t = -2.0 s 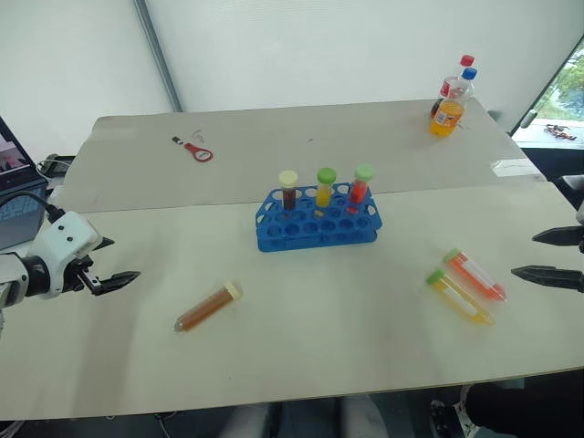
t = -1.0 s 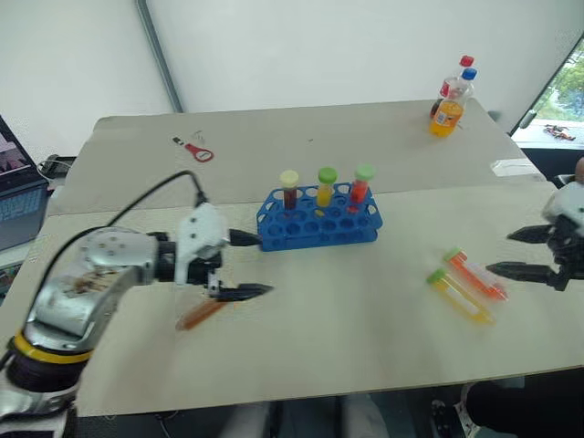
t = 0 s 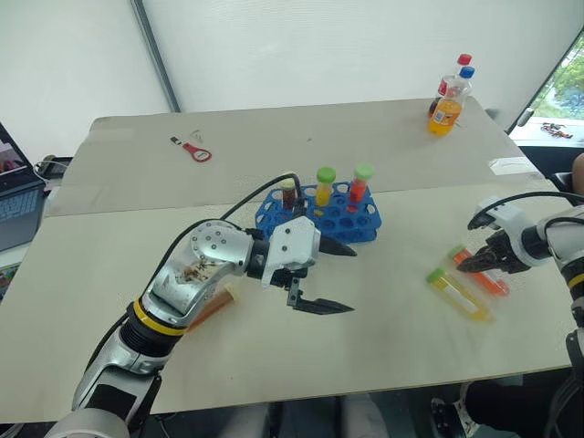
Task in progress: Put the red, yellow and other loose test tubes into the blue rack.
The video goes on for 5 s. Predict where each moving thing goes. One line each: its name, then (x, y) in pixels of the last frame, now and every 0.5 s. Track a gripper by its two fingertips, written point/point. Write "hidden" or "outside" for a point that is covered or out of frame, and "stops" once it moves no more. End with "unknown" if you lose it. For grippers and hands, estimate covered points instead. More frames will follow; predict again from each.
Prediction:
red test tube with green cap: (479, 271) (429, 236) (379, 201) (364, 198) (360, 203) (360, 214) (365, 215) (368, 215) (369, 215) (371, 216) hidden
yellow test tube with green cap: (460, 297) hidden hidden hidden (454, 292) (456, 293) (459, 295) (460, 297) (460, 298) (368, 255) (326, 193)
left gripper: (355, 309)/(358, 255) (338, 289)/(333, 240) (321, 270)/(309, 226) (317, 265)/(302, 223) (319, 263)/(303, 221) (321, 263)/(305, 220) (316, 289)/(308, 243) (324, 321)/(327, 269) (328, 325)/(330, 273) (313, 275)/(301, 233) (300, 248)/(279, 211)
right gripper: (456, 267)/(474, 255) (410, 230)/(430, 220) (364, 193)/(386, 185) (351, 188)/(372, 183) (349, 192)/(370, 189) (352, 214)/(385, 203) (399, 252)/(429, 232) (429, 290)/(453, 270) (440, 298)/(456, 282) (352, 255)/(369, 241) (313, 184)/(336, 181)

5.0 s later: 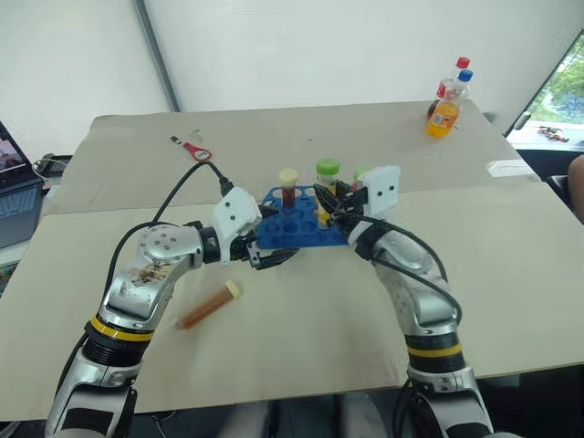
yellow test tube with green cap: (326, 193) (317, 198) (317, 207) (320, 211) (323, 215) (324, 216) (324, 216) (327, 215) (330, 215) stops
brown test tube with cream cap: (208, 306) (202, 309) (202, 309) (204, 308) (207, 307) (207, 306) (221, 287) (293, 203) (297, 192) (304, 198) (301, 206)
left gripper: (300, 248)/(279, 211) (303, 250)/(285, 213) (297, 244)/(276, 206) (262, 280)/(244, 243) (227, 316)/(213, 280) (228, 311)/(214, 284) (241, 286)/(232, 271) (311, 196)/(297, 182) (313, 180)/(295, 172) (322, 186)/(302, 180) (317, 201)/(293, 188)
right gripper: (313, 184)/(336, 181) (306, 189)/(328, 186) (302, 196)/(328, 193) (308, 240)/(328, 222) (314, 283)/(328, 250) (315, 297)/(328, 261) (326, 293)/(339, 257) (336, 277)/(351, 240) (348, 276)/(366, 240) (352, 276)/(372, 243) (350, 266)/(375, 233)

